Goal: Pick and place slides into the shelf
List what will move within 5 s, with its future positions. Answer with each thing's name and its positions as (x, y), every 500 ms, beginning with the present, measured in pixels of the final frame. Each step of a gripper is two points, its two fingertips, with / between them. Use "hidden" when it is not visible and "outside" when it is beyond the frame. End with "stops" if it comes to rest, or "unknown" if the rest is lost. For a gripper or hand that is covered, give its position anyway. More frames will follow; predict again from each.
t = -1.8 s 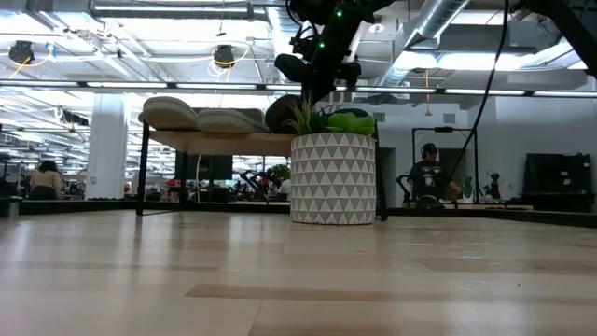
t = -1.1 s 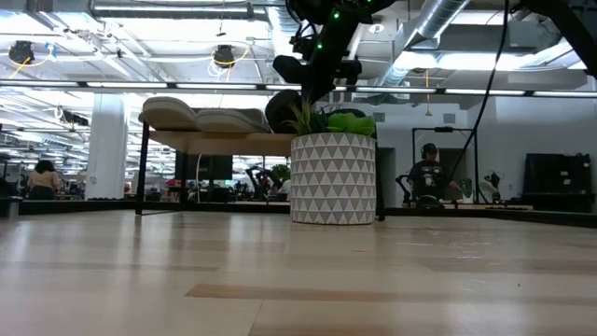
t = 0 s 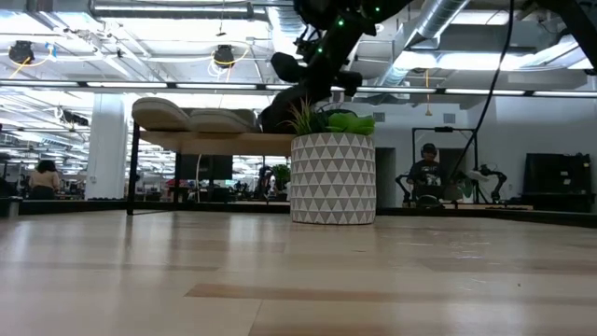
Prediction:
robot's right gripper: (295, 112)/(295, 112) (286, 112)/(297, 114) (292, 112)/(309, 114) (300, 103)/(311, 104) (297, 79)/(297, 79) (293, 93)/(293, 93) (286, 131)/(286, 131) (282, 123)/(282, 123) (284, 102)/(284, 102) (299, 79)/(299, 79) (289, 92)/(289, 92)

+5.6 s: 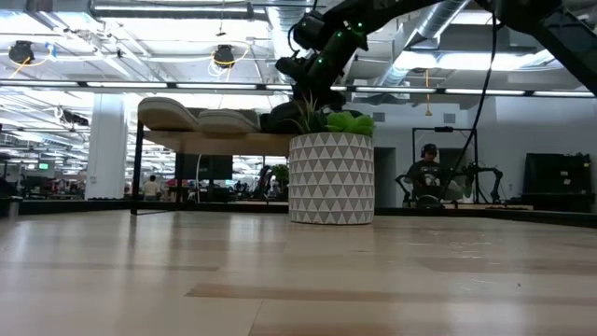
robot's left gripper: outside outside outside outside (102, 2)/(102, 2) (102, 2)/(102, 2) (102, 2)/(102, 2) outside outside (139, 27)/(139, 27) (147, 12)/(147, 12)
robot's right gripper: (289, 133)/(289, 133) (287, 144)/(287, 144) (290, 143)/(290, 143) (293, 135)/(293, 135) (281, 128)/(285, 131) (276, 100)/(283, 106) (300, 61)/(305, 64) outside outside/(315, 3) (352, 9)/(351, 15) (373, 44)/(371, 51)

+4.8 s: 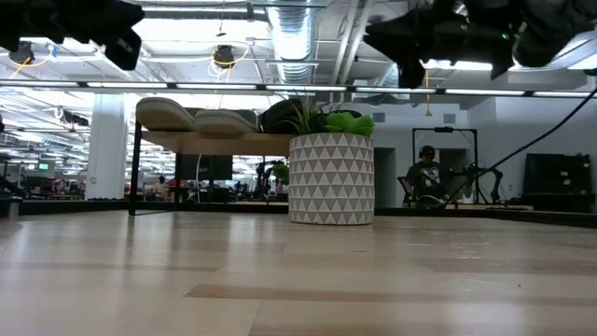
robot's left gripper: (144, 15)/(144, 15) (155, 45)/(155, 45) (161, 66)/(161, 66) (162, 84)/(162, 84) (156, 82)/(156, 82) (154, 89)/(154, 89) stops
robot's right gripper: (366, 29)/(364, 35) (381, 60)/(379, 66) (407, 86)/(404, 92) (413, 119)/(411, 125) (418, 157)/(418, 163) (427, 193)/(427, 199) (425, 205)/(425, 210) (398, 181)/(397, 185) (386, 170)/(386, 175) stops

